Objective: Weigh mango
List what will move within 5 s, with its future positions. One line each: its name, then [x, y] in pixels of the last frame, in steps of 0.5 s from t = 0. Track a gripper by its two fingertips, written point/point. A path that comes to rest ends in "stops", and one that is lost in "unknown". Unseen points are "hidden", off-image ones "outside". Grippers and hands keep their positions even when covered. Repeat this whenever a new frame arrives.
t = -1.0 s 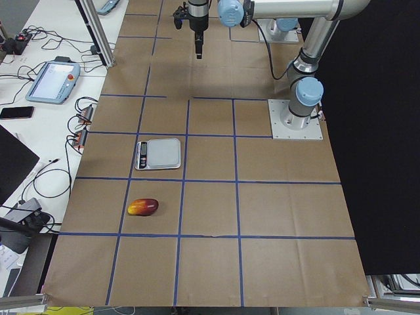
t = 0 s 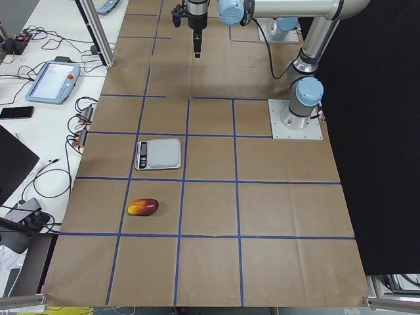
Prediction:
red and yellow mango: [143, 207] [143, 207] [143, 207] [143, 207] [143, 207] [143, 207] [143, 207] [140, 205] [148, 183] [156, 160] [160, 149]
black robot gripper: [198, 57]/[198, 51] [188, 89]/[188, 82] [166, 140]/[165, 131] [142, 194]/[141, 183] [140, 204]/[140, 192] [140, 211]/[140, 198] [140, 217]/[141, 203] [138, 215]/[139, 201] [147, 192]/[147, 179] [156, 169]/[155, 157] [158, 151]/[157, 141]

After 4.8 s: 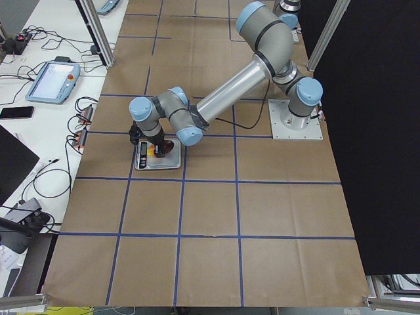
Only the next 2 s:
black robot gripper: [160, 157]/[159, 146] [157, 146]/[156, 135] [169, 111]/[169, 102] [185, 73]/[184, 66] [193, 62]/[193, 55]

